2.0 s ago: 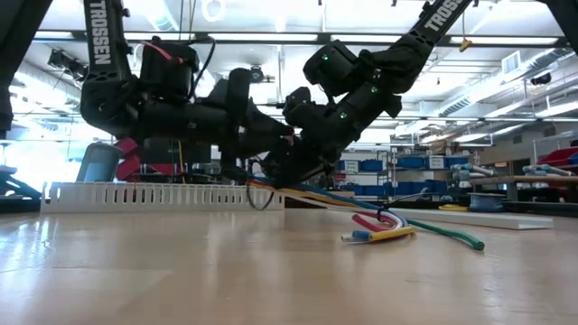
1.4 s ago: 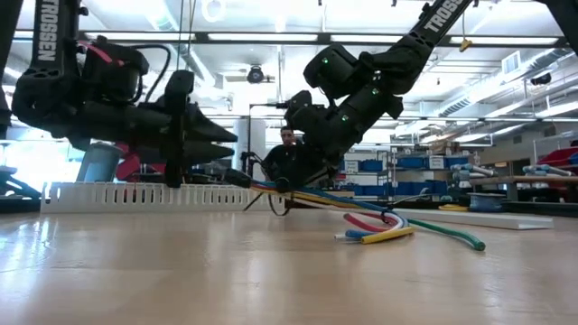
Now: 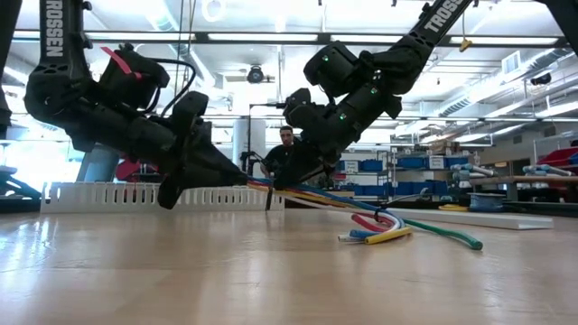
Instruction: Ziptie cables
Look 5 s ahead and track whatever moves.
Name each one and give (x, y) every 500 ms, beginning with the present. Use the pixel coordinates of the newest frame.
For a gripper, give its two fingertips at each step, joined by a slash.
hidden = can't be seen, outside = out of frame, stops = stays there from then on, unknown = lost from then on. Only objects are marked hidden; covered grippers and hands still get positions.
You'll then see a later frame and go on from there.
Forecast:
multicolored cable bundle: (351, 209) (351, 210) (350, 212) (350, 214) (350, 214) (350, 215) (350, 215) (349, 215) (345, 217) stops
black zip tie: (269, 192) (270, 193) (271, 193) (272, 194) (280, 196) (287, 199) (307, 198) (310, 201) (299, 199) (300, 195) (312, 185)
robot's left gripper: (235, 182)/(239, 172) (232, 186)/(233, 183) (230, 189)/(231, 186) (229, 191)/(230, 188) (229, 191)/(230, 188) (226, 197)/(227, 194) (225, 198)/(226, 195) (227, 192)/(229, 186) (232, 186)/(238, 169) (239, 173)/(245, 157) (280, 158)/(283, 142)
robot's right gripper: (276, 184)/(276, 184) (277, 185)/(278, 187) (280, 181)/(286, 192) (276, 166)/(284, 182) (245, 184)/(253, 201) (252, 196)/(252, 196) (287, 192)/(287, 192) (288, 195)/(288, 195) (274, 185)/(274, 185) (280, 178)/(280, 178) (296, 165)/(296, 165)

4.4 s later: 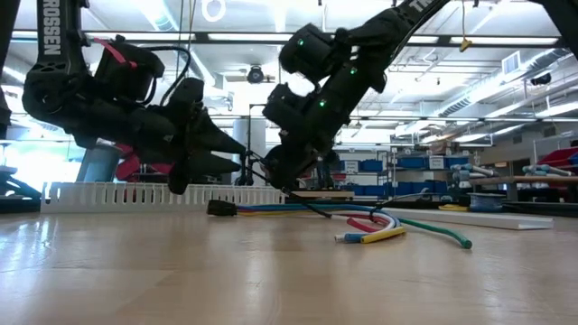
black zip tie: (298, 198) (310, 184) (319, 188) (318, 188) (317, 188) (318, 188) (317, 186) (317, 186) (317, 186) (316, 187) (318, 180)
robot's left gripper: (240, 168)/(245, 151) (266, 163)/(270, 148) (299, 151)/(302, 135) (300, 144)/(302, 128) (300, 145)/(302, 129) (296, 149)/(300, 134) (296, 152)/(299, 134) (299, 146)/(300, 138) (300, 142)/(300, 142) (305, 133)/(305, 132) (303, 120)/(303, 120)
robot's right gripper: (274, 183)/(274, 183) (292, 161)/(292, 161) (301, 158)/(301, 158) (297, 152)/(297, 152) (302, 162)/(302, 162) (300, 158)/(300, 158) (301, 159)/(301, 159) (301, 160)/(301, 160) (302, 161)/(302, 161) (304, 166)/(304, 166) (320, 193)/(320, 193)

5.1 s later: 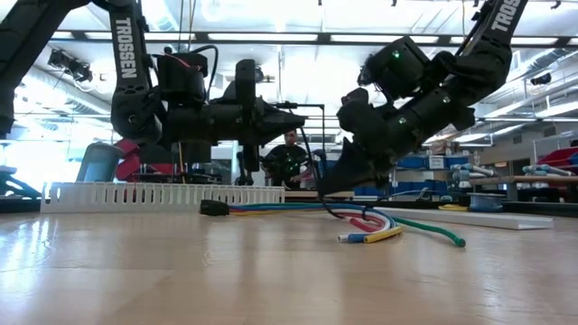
black zip tie: (318, 178) (317, 174) (312, 171) (307, 167) (301, 161) (294, 150) (290, 146) (287, 146) (284, 146) (280, 145) (275, 145)
robot's left gripper: (303, 119)/(303, 119) (298, 112)/(298, 112) (294, 115)/(294, 115) (295, 114)/(296, 110) (299, 120)/(299, 110) (296, 146)/(297, 138) (271, 164)/(270, 161) (260, 178)/(256, 177) (237, 188)/(230, 190) (233, 217)/(226, 220) (210, 217)/(209, 218)
robot's right gripper: (324, 198)/(324, 198) (335, 210)/(335, 210) (336, 211)/(336, 211) (337, 212)/(337, 212) (325, 183)/(327, 187) (350, 160)/(352, 164) (375, 177)/(378, 181) (385, 179)/(390, 182) (392, 157)/(398, 163) (372, 155)/(378, 163) (397, 161)/(398, 162)

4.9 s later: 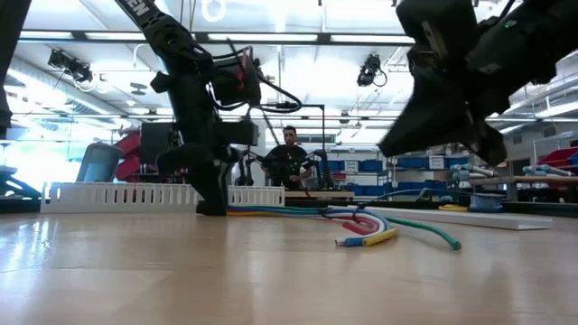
multicolored cable bundle: (332, 219) (320, 219) (307, 218) (303, 218) (303, 218) (303, 218) (303, 218) (303, 218) (303, 218) (305, 217) (310, 217)
black zip tie: (277, 144) (267, 147) (257, 150) (252, 152) (252, 152) (252, 152) (252, 152) (252, 152) (254, 152) (254, 166) (239, 182)
black zip tie: (379, 198) (367, 197) (354, 197) (350, 197) (350, 197) (350, 197) (350, 197) (350, 198) (349, 200) (338, 197) (322, 192)
robot's left gripper: (218, 217)/(217, 218) (197, 216)/(197, 217) (196, 216)/(195, 217) (196, 216)/(196, 217) (197, 215)/(197, 216) (200, 215)/(200, 216) (200, 215)/(200, 216) (201, 214)/(201, 215) (205, 212)/(205, 213) (213, 209)/(213, 210) (212, 208)/(212, 209)
robot's right gripper: (385, 148)/(386, 149) (406, 190)/(406, 190) (400, 157)/(400, 157) (366, 161)/(366, 161) (349, 153)/(367, 158) (330, 153)/(352, 160) (319, 163)/(340, 167) (328, 193)/(349, 197) (337, 236)/(358, 237) (357, 244)/(369, 245) (372, 252)/(382, 253)

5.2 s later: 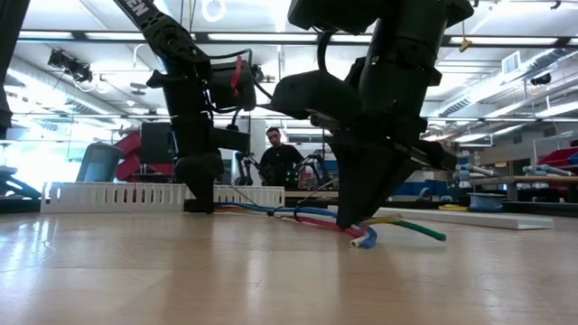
multicolored cable bundle: (312, 217) (312, 207) (295, 188) (260, 179) (245, 174) (229, 170) (201, 174) (181, 180) (175, 181) stops
black zip tie: (233, 188) (227, 191) (230, 193) (213, 190) (203, 181) (193, 172) (172, 159) (170, 153) stops
black zip tie: (315, 190) (317, 180) (306, 172) (268, 179) (249, 181) (230, 183) (210, 185) (199, 187) (199, 187) (202, 178) (205, 172)
robot's left gripper: (208, 209)/(208, 210) (197, 197)/(197, 197) (189, 172)/(189, 173) (160, 161)/(161, 162) (152, 158)/(153, 159) (139, 163)/(140, 164) (112, 171)/(114, 172) (88, 172)/(90, 173) (80, 179)/(84, 182) (76, 178)/(80, 181) (73, 175)/(75, 178)
robot's right gripper: (378, 251)/(380, 251) (374, 213)/(374, 213) (366, 179)/(366, 179) (324, 158)/(324, 158) (311, 154)/(311, 154) (300, 154)/(300, 154) (277, 160)/(277, 160) (258, 172)/(258, 172) (256, 171)/(256, 171) stops

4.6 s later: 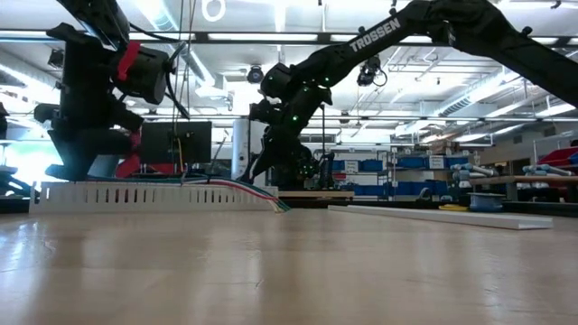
black zip tie: (202, 176) (206, 172) (210, 167) (213, 162) stops
robot's left gripper: (73, 177)/(77, 181) (75, 173)/(77, 177) (79, 174)/(81, 178) (77, 171)/(81, 178) (71, 165)/(74, 172) (76, 153)/(79, 159) (102, 149)/(109, 155) (118, 149)/(126, 154) (136, 151)/(145, 155) (142, 148)/(151, 152) (182, 141)/(191, 144)
robot's right gripper: (254, 170)/(253, 169) (253, 170)/(253, 169) (252, 169)/(252, 169) (255, 171)/(254, 171) (257, 172)/(256, 172) (257, 173)/(257, 173) (273, 180)/(274, 181) (298, 185)/(298, 186) (300, 186)/(300, 186) (325, 182)/(325, 182) (352, 182)/(352, 182)

